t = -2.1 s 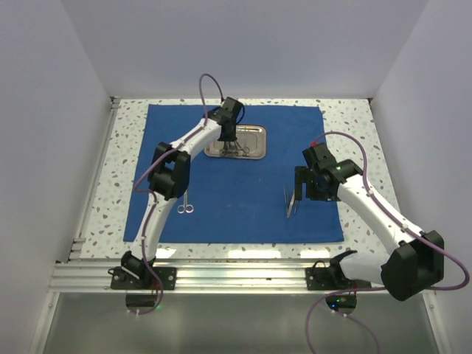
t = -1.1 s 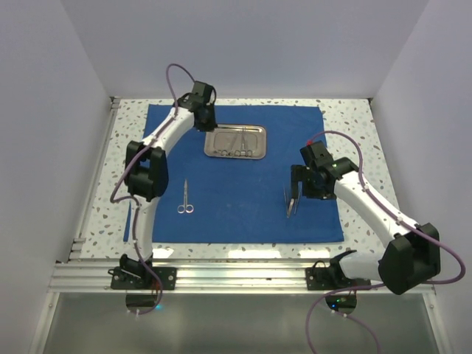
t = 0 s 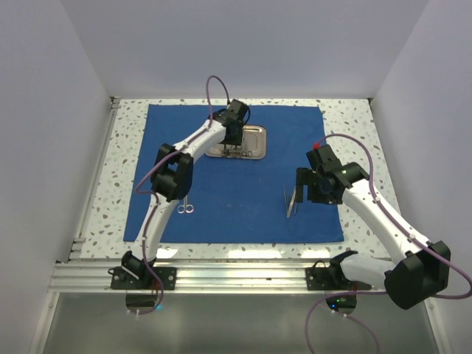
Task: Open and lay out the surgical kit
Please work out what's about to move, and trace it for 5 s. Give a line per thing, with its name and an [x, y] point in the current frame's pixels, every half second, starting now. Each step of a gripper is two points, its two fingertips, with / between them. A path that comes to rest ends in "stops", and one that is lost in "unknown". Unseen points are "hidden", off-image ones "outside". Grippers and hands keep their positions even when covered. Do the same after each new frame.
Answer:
steel scissors: [230, 145] [221, 146] [221, 146] [224, 147] [221, 149] [190, 158] [180, 198] stops
robot's left gripper: [226, 144]/[235, 145] [213, 152]/[220, 153] [218, 154]/[218, 154] [225, 152]/[226, 152] [225, 153]/[225, 153] [195, 152]/[196, 152] [180, 198]/[181, 198] [193, 158]/[202, 157] [229, 146]/[237, 146] [240, 149]/[247, 149] [244, 150]/[247, 150]
robot's right gripper: [299, 200]/[325, 202] [298, 200]/[324, 202] [298, 201]/[323, 202] [295, 197]/[320, 198] [294, 195]/[319, 196] [291, 194]/[315, 195] [289, 195]/[313, 195] [290, 196]/[315, 196] [293, 196]/[317, 197] [295, 199]/[320, 200] [295, 201]/[320, 201]

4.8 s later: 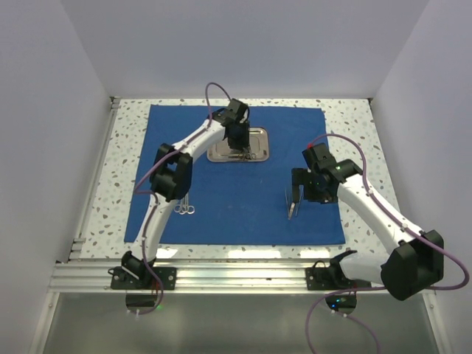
steel ring-handled clamp: [246, 146] [246, 146] [246, 146] [231, 148] [213, 148] [192, 169] [182, 200] [180, 206] stops
robot's left gripper: [244, 150]/[249, 150] [244, 151]/[245, 151] [243, 152]/[243, 152] [234, 151]/[234, 151] [210, 149]/[210, 149] [190, 172]/[190, 172] [175, 199]/[192, 200] [170, 191]/[189, 191] [164, 203]/[182, 202] stops
robot's right gripper: [295, 201]/[320, 201] [295, 200]/[320, 201] [294, 200]/[319, 201] [294, 200]/[318, 200] [292, 200]/[316, 200] [288, 196]/[311, 196] [271, 162]/[293, 164] [250, 137]/[267, 139] [246, 150]/[259, 150] [250, 155]/[256, 155] [251, 155]/[255, 155]

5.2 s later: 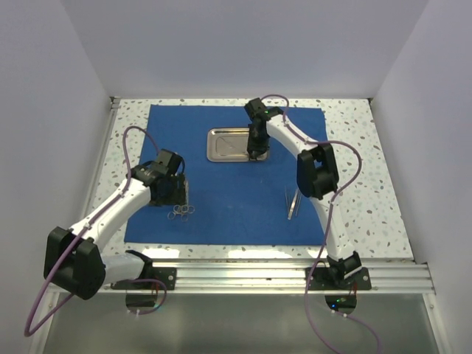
steel scalpel handle: [235, 156] [235, 156] [235, 156] [237, 155] [245, 155] [248, 159] [257, 201] [250, 209] stops
robot's left gripper: [162, 204]/[181, 203] [162, 204]/[181, 203] [162, 204]/[180, 203] [162, 205]/[180, 204] [162, 205]/[181, 204] [163, 201]/[183, 201] [175, 175]/[200, 174] [183, 164]/[207, 162] [178, 173]/[202, 171] stops
robot's right gripper: [251, 155]/[255, 156] [253, 154]/[253, 154] [246, 155]/[259, 157] [249, 154]/[256, 155] [247, 155]/[248, 155] [248, 151]/[249, 151] [256, 207]/[256, 207] [231, 187]/[257, 186] [249, 142]/[267, 142] [254, 152]/[268, 151] [255, 154]/[262, 154]

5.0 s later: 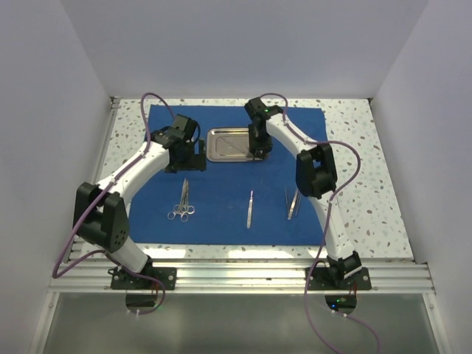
steel scalpel handle: [258, 148] [260, 150] [263, 152] [267, 157] [248, 205] stops
robot's left gripper: [178, 171]/[201, 169] [178, 171]/[201, 170] [179, 171]/[202, 169] [189, 156]/[211, 154] [211, 140]/[231, 136] [223, 150]/[242, 147] [225, 148]/[240, 146] [223, 146]/[236, 146] [217, 159]/[224, 160] [218, 157]/[225, 158] [230, 146]/[238, 146]
robot's right gripper: [255, 154]/[262, 154] [259, 155]/[260, 155] [258, 152]/[260, 152] [266, 159]/[268, 159] [241, 206]/[260, 206] [246, 198]/[270, 199] [258, 200]/[282, 201] [262, 199]/[285, 200] [259, 198]/[281, 198] [259, 197]/[282, 197] [264, 200]/[287, 200]

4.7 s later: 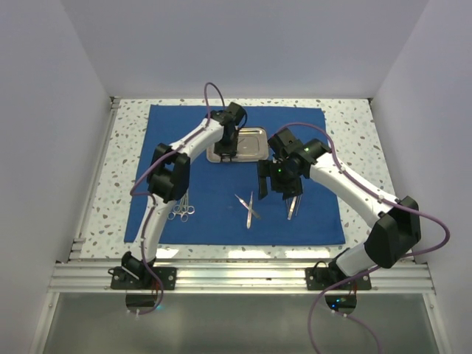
steel scalpel handle: [232, 148] [232, 148] [232, 148] [232, 148] [232, 151] [228, 153] [224, 153] [224, 151] [222, 153] [227, 172] [237, 199]
robot's left gripper: [223, 156]/[230, 157] [230, 141]/[239, 141] [230, 141]/[238, 141] [228, 150]/[235, 149] [223, 157]/[230, 156] [220, 158]/[227, 158] [223, 158]/[224, 158] [225, 154]/[225, 154] [225, 156]/[225, 156] [227, 164]/[227, 164] [237, 200]/[237, 200]

